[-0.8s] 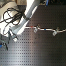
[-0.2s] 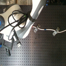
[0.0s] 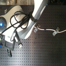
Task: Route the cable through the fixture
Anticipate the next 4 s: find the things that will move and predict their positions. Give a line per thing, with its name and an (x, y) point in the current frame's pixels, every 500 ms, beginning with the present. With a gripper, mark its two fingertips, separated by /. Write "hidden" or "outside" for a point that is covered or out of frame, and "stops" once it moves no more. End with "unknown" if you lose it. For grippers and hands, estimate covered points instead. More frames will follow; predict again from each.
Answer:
robot gripper: (18, 30)/(18, 31) (19, 30)/(19, 31) (21, 29)/(20, 30) (19, 27)/(18, 28) (18, 27)/(17, 27) (19, 27)/(18, 27) (19, 26)/(18, 26) (19, 24)/(18, 24) (20, 24)/(19, 24)

